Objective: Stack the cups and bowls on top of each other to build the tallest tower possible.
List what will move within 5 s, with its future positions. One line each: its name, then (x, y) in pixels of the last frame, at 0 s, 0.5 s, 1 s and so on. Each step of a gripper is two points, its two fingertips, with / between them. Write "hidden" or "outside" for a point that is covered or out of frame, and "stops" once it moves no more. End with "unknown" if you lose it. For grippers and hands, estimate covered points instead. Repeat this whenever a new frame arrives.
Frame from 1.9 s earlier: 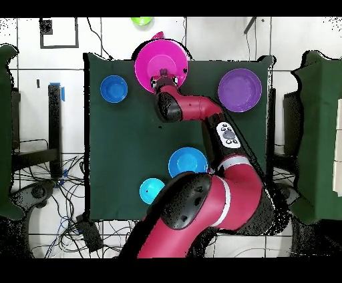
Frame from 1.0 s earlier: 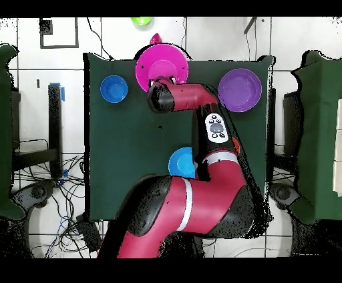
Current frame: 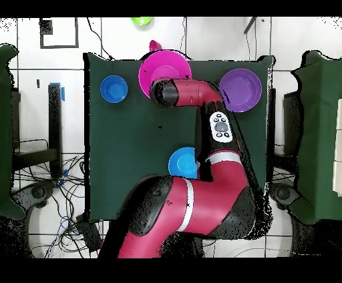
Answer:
large pink bowl: (165, 76) (166, 80) (170, 81) stops
gripper: (167, 83)/(167, 83) (171, 90)/(171, 90) (176, 90)/(176, 90) (177, 90)/(177, 90) (177, 90)/(177, 90) (177, 90)/(177, 90) (177, 88)/(177, 88) (177, 89)/(177, 89) (177, 88)/(177, 88) (175, 88)/(178, 88) (172, 89)/(181, 89)

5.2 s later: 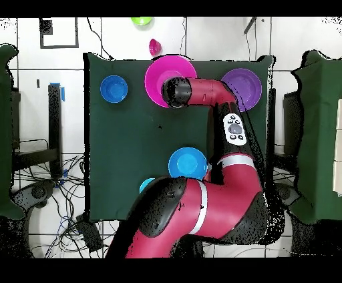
large pink bowl: (171, 82) (171, 82) (171, 82) (170, 82) (170, 82) (167, 83) (167, 83) (167, 84) (164, 87) (158, 95) (155, 101)
gripper: (172, 89)/(181, 89) (170, 86)/(180, 86) (169, 85)/(178, 85) (158, 82)/(167, 81) (155, 86)/(165, 85) (154, 94)/(164, 93) (155, 95)/(165, 95) (155, 94)/(165, 93) (153, 103)/(163, 102) (151, 112)/(161, 112) (149, 118)/(159, 118)

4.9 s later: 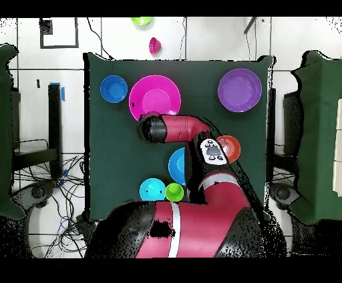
large pink bowl: (155, 101) (154, 103) (155, 107) stops
gripper: (150, 117)/(159, 117) (149, 119)/(159, 119) (150, 127)/(160, 127) (153, 126)/(163, 126) (153, 126)/(163, 126) (153, 123)/(163, 124) (153, 123)/(163, 124) (152, 121)/(162, 122) (149, 124)/(159, 124) (148, 128)/(158, 129) (148, 128)/(158, 128)

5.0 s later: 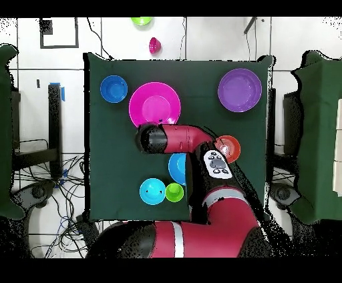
large pink bowl: (154, 108) (156, 113) (150, 121) (149, 126) (149, 128) (150, 129) stops
gripper: (148, 128)/(158, 128) (144, 128)/(154, 128) (143, 138)/(153, 138) (143, 143)/(153, 143) (148, 139)/(157, 140) (155, 132)/(165, 132) (160, 120)/(170, 122) (161, 118)/(171, 120) (161, 117)/(171, 119) (158, 115)/(169, 116) (160, 109)/(171, 111)

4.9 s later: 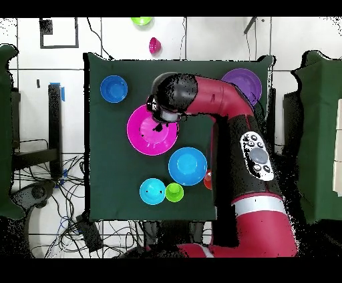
gripper: (158, 109)/(169, 111) (162, 112)/(173, 114) (159, 111)/(170, 112) (159, 109)/(170, 110) (164, 108)/(175, 110) (163, 110)/(173, 112) (158, 112)/(168, 114) (156, 112)/(167, 114) (158, 114)/(169, 115) (186, 100)/(197, 101) (200, 90)/(212, 90)

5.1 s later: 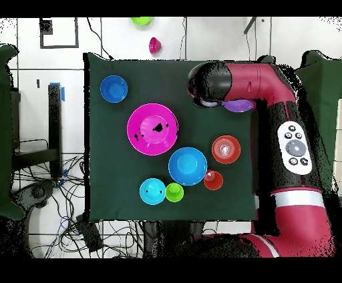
gripper: (201, 88)/(212, 88) (195, 80)/(207, 80) (190, 84)/(202, 84) (185, 89)/(196, 89) (173, 91)/(185, 90) (171, 91)/(182, 90) (167, 89)/(178, 89) (161, 94)/(171, 93) (159, 93)/(170, 92) (159, 93)/(170, 92) (160, 99)/(170, 98)

